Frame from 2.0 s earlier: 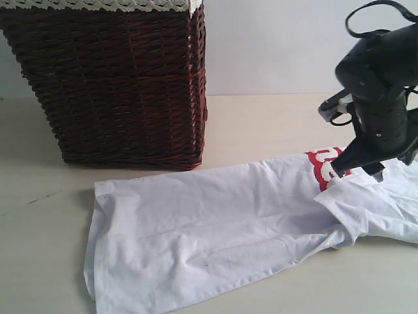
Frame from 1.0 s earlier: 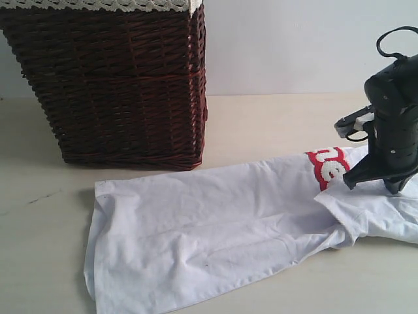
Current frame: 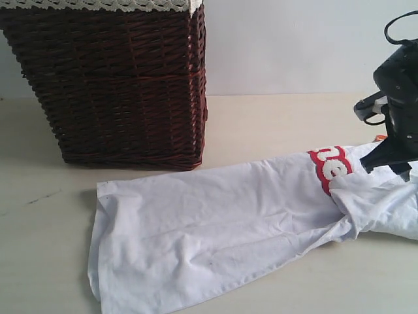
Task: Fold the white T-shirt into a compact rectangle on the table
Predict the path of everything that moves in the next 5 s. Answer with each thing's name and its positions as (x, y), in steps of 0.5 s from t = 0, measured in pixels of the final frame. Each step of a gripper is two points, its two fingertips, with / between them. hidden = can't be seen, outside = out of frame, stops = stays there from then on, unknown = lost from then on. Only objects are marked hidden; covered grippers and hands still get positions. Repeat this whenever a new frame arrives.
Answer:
white T-shirt with red lettering: (248, 222) (248, 222) (247, 224) (234, 233) (221, 242) (208, 251) (208, 251) (208, 251) (218, 245) (227, 238) (229, 239)
right gripper: (405, 181)/(409, 179) (287, 224)/(291, 221) (241, 281)/(246, 278) (212, 286)/(217, 283) (183, 291)/(188, 288) (153, 296)/(159, 294) (221, 239)/(226, 237) (288, 183)/(293, 181) (335, 191)/(340, 190) (379, 193)/(385, 191) (316, 181)/(321, 180)

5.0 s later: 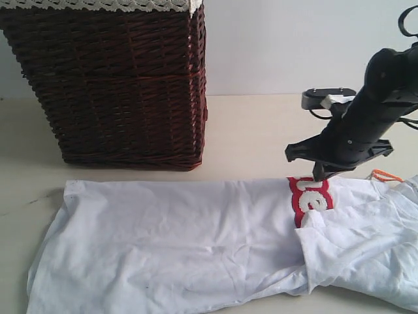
right gripper: (316, 181)/(321, 180) (301, 196)/(306, 195) outside outside outside outside outside (414, 194)/(417, 197) (406, 195)/(417, 198) (401, 196)/(417, 199) (390, 200)/(417, 200)

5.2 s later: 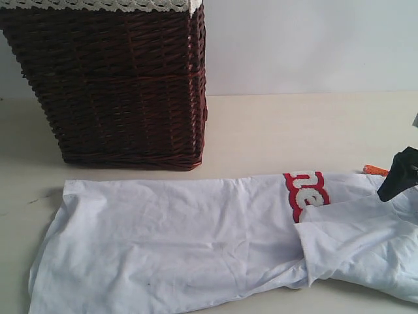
white T-shirt with red lettering: (227, 237) (254, 241) (281, 246) (267, 246) (253, 246) (239, 246) stops
right gripper: (382, 201)/(417, 200) outside outside outside outside (151, 247)/(212, 241) outside outside outside outside outside

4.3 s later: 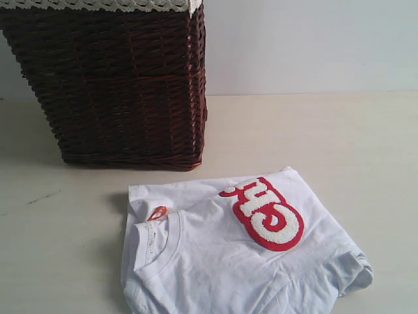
white T-shirt with red lettering: (239, 246) (239, 246) (239, 246) (239, 246) (239, 246) (239, 246) (239, 246) (239, 246) (240, 245) (233, 240) (224, 235)
left gripper: outside outside (152, 209)/(150, 201) (145, 188)/(145, 177) (138, 215)/(138, 206) (153, 234)/(152, 225) (167, 239)/(166, 231) (176, 247)/(175, 240) (166, 227)/(165, 221) (169, 197)/(169, 191) (175, 166)/(175, 160)

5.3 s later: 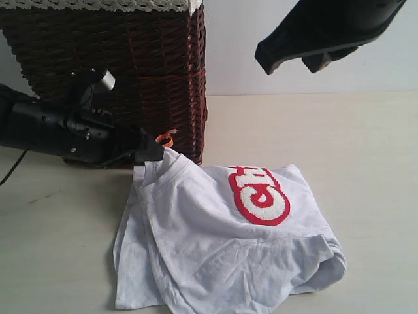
white T-shirt with red lettering: (223, 235) (219, 239) (218, 241) (217, 241) (217, 241) (217, 241) (222, 250) (230, 257) (233, 257) stops
left gripper: (162, 156)/(161, 149) (180, 208)/(173, 214) (204, 212)/(194, 218) (232, 208)/(223, 212) (261, 208)/(252, 210) (302, 215)/(285, 218) (334, 280)/(309, 281) (331, 299)/(307, 300) (282, 254)/(257, 259) (275, 231)/(249, 235) (305, 227)/(278, 226)
right gripper: (312, 73)/(320, 69) (312, 77)/(320, 73) (312, 79)/(320, 75) (314, 76)/(322, 72) (316, 72)/(325, 68) (333, 52)/(341, 49) (347, 36)/(355, 33) stops

